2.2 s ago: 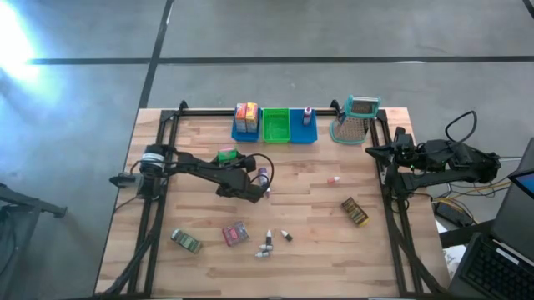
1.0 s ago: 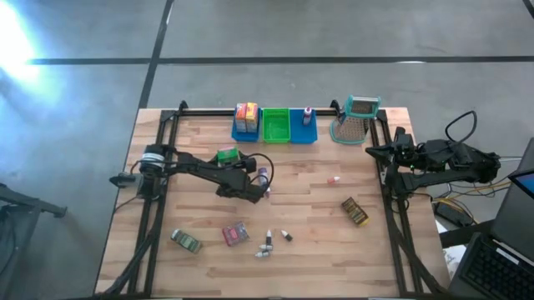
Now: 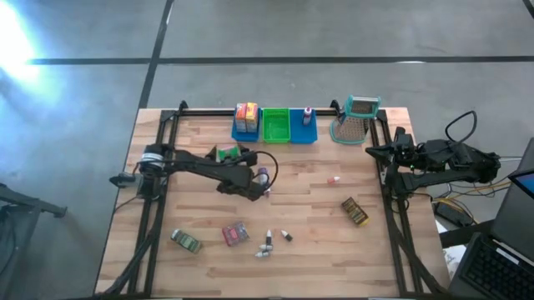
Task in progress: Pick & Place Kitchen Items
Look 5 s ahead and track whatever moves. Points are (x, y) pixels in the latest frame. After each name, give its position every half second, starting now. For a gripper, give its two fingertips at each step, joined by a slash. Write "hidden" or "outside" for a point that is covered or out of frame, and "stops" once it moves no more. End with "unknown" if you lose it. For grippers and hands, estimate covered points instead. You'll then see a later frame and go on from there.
robot's left gripper: (239, 142)/(217, 145) (256, 138)/(237, 147) (323, 147)/(320, 172) (329, 135)/(333, 163) (327, 138)/(335, 167) (315, 163)/(321, 194) (277, 177)/(282, 209) (231, 171)/(242, 200) (220, 172)/(231, 198) (211, 165)/(222, 190) (216, 145)/(226, 168)

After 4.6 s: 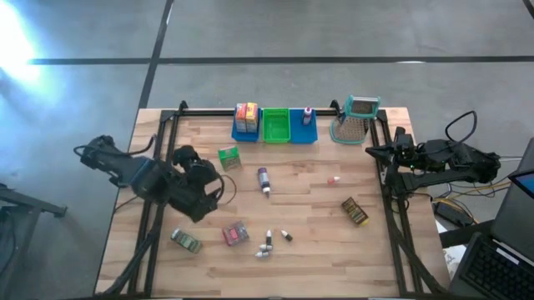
robot's left gripper: (210, 161)/(221, 185) (217, 141)/(226, 163) (218, 137)/(226, 156) (240, 144)/(245, 165) (260, 169)/(258, 194) (265, 172)/(259, 196) (263, 162)/(250, 179) (264, 156)/(248, 168) (268, 160)/(251, 170) (269, 164)/(252, 173) (268, 165)/(252, 174)

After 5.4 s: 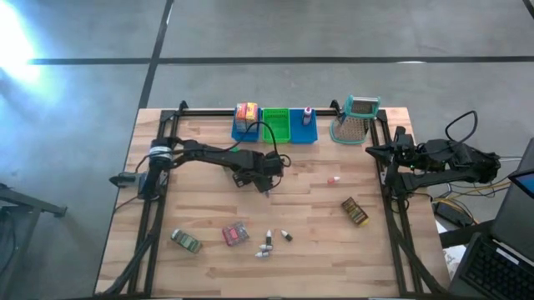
purple bottle with white cap: (264, 182) (265, 184) (265, 185) (266, 183) (269, 184) (283, 194) (301, 187) (301, 181) (288, 174) (274, 173) (273, 177)
robot's left gripper: (266, 168)/(253, 176) (265, 174)/(254, 180) (263, 175)/(254, 181) (261, 175)/(255, 181) (258, 174)/(255, 183) (274, 194)/(274, 202) (297, 187)/(297, 196) (298, 184)/(299, 193) (286, 172)/(289, 182) (270, 170)/(273, 180) (273, 176)/(275, 185)
robot's right gripper: (365, 150)/(365, 150) (365, 150)/(365, 150) (365, 150)/(365, 150) (365, 150)/(365, 150) (365, 150)/(365, 150) (366, 145)/(366, 145) (351, 159)/(351, 159) (339, 166)/(340, 158) (329, 167)/(331, 155) (309, 174)/(310, 159) (287, 179)/(287, 165)

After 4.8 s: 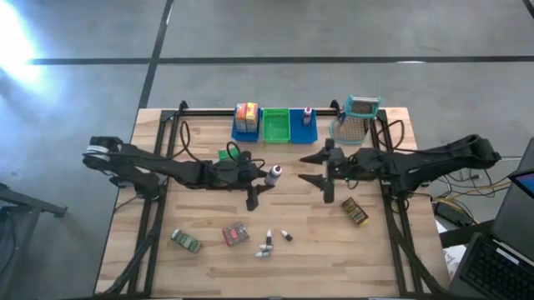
purple bottle with white cap: (273, 176) (272, 178) (272, 179) (272, 181) (273, 180) (273, 180) (279, 177) (289, 168) (294, 142) (295, 123) (296, 115)
robot's left gripper: (272, 175)/(274, 185) (272, 179)/(273, 188) (271, 182)/(273, 191) (272, 181)/(274, 191) (273, 181)/(274, 191) (271, 181)/(273, 195) (269, 176)/(272, 191) (259, 163)/(265, 177) stops
robot's right gripper: (298, 175)/(299, 161) (280, 183)/(281, 167) (275, 179)/(277, 166) (276, 178)/(277, 168) (276, 176)/(277, 170) (277, 177)/(278, 171) (281, 176)/(282, 170) (292, 168)/(293, 163) (297, 132)/(300, 128) (292, 120)/(293, 115) (293, 112)/(294, 107)

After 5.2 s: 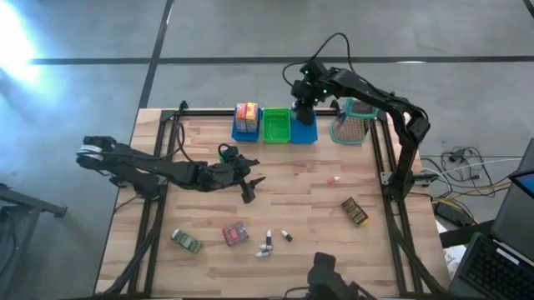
robot's right gripper: (294, 109)/(295, 105) (294, 112)/(295, 107) (296, 112)/(297, 108) (295, 114)/(296, 110) (293, 116)/(294, 111) (293, 112)/(295, 103) (294, 104)/(296, 95) (296, 111)/(297, 105) (305, 124)/(305, 122) (314, 142)/(314, 142) (322, 162)/(322, 162)

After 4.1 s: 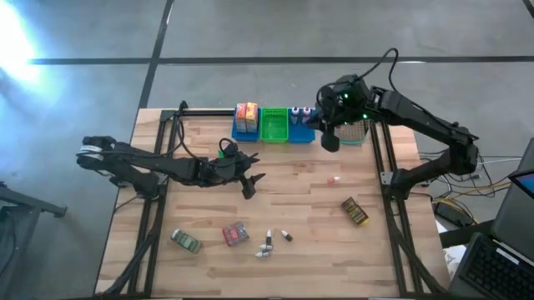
brown and yellow carton: (355, 212) (355, 212) (355, 212) (355, 212) (355, 212) (355, 212) (354, 212) (354, 211) (354, 211) (351, 211) (336, 213)
robot's left gripper: (259, 160)/(265, 173) (258, 160)/(264, 174) (256, 162)/(262, 175) (253, 163)/(260, 176) (253, 164)/(260, 176) (253, 164)/(260, 176) (253, 164)/(260, 176) (253, 164)/(260, 177) (253, 164)/(260, 177) (255, 167)/(261, 179) (264, 181)/(268, 191)
robot's right gripper: (307, 127)/(307, 125) (316, 145)/(316, 145) (324, 164)/(324, 164) (357, 182)/(357, 182) (373, 204)/(373, 204) (368, 219)/(374, 212) (360, 220)/(372, 210) (355, 222)/(366, 211) (359, 221)/(366, 212) (354, 223)/(359, 213) (341, 222)/(342, 209)

